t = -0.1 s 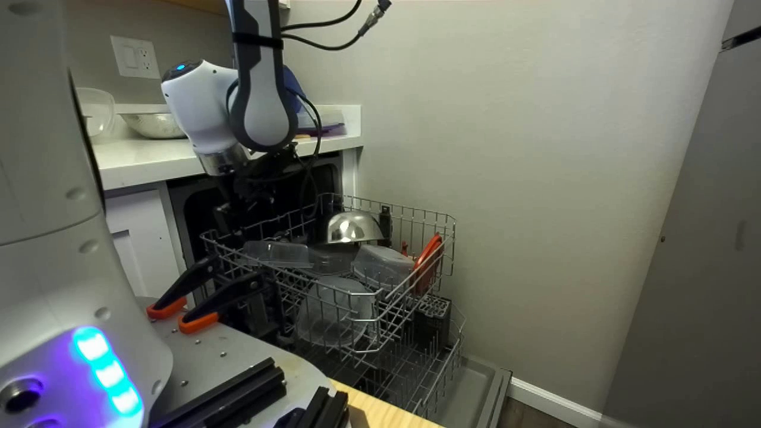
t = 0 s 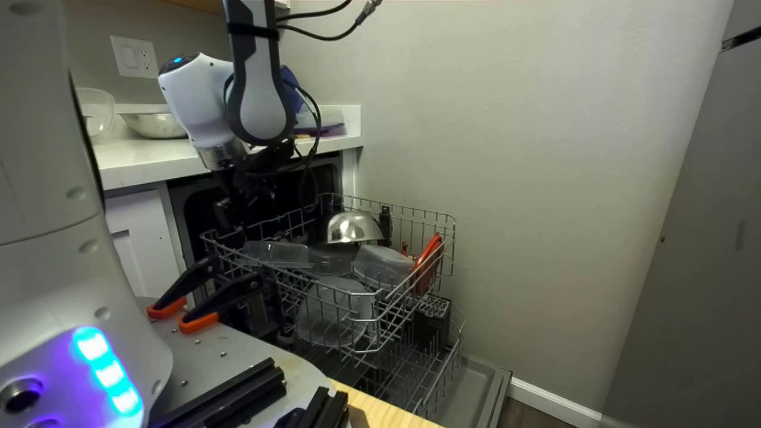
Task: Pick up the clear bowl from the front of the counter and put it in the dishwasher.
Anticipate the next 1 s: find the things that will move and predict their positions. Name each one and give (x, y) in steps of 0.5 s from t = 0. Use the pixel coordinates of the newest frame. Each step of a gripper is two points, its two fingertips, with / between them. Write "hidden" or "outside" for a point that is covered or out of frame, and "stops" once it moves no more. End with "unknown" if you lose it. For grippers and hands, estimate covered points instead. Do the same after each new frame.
gripper: (271, 209)/(247, 234) (275, 194)/(251, 219) (277, 190)/(253, 215)

